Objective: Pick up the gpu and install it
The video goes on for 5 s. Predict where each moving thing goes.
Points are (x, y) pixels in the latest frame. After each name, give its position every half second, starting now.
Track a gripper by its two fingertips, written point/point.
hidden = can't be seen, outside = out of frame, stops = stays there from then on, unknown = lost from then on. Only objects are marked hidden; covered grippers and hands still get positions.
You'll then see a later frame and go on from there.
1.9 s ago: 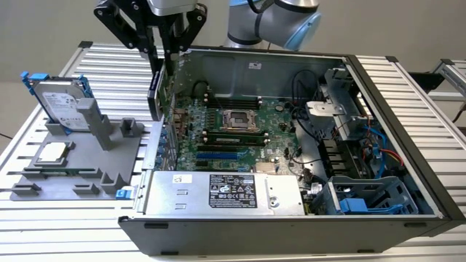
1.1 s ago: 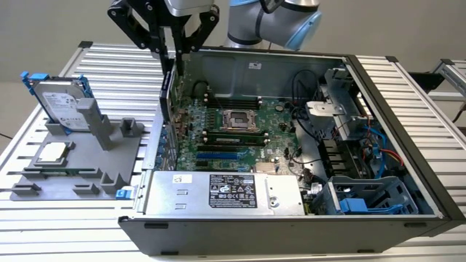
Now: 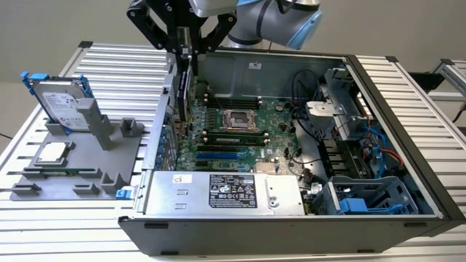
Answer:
graphics card: (186, 80) (193, 80) (200, 80) (207, 80) (214, 80) (219, 79) (223, 79) (226, 79) (230, 79) (233, 79) (235, 79)
gripper: (188, 74)/(188, 74) (194, 74)/(194, 74) (200, 74)/(200, 74) (207, 74)/(207, 74) (214, 74)/(214, 74) (220, 74)/(220, 74) (226, 74)/(226, 74) (231, 75)/(231, 75) (232, 75)/(232, 75) (233, 75)/(233, 75) (236, 75)/(236, 75)

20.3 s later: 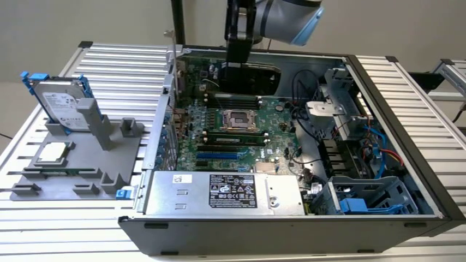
graphics card: (226, 76) (227, 76) (228, 77) (230, 78) (233, 80) (234, 81) (234, 82) stops
gripper: (232, 75)/(232, 75) (232, 75)/(232, 75) (234, 76)/(234, 76) (237, 77)/(237, 77) (239, 79)/(239, 79) (240, 81)/(240, 81) (240, 83)/(240, 83) stops

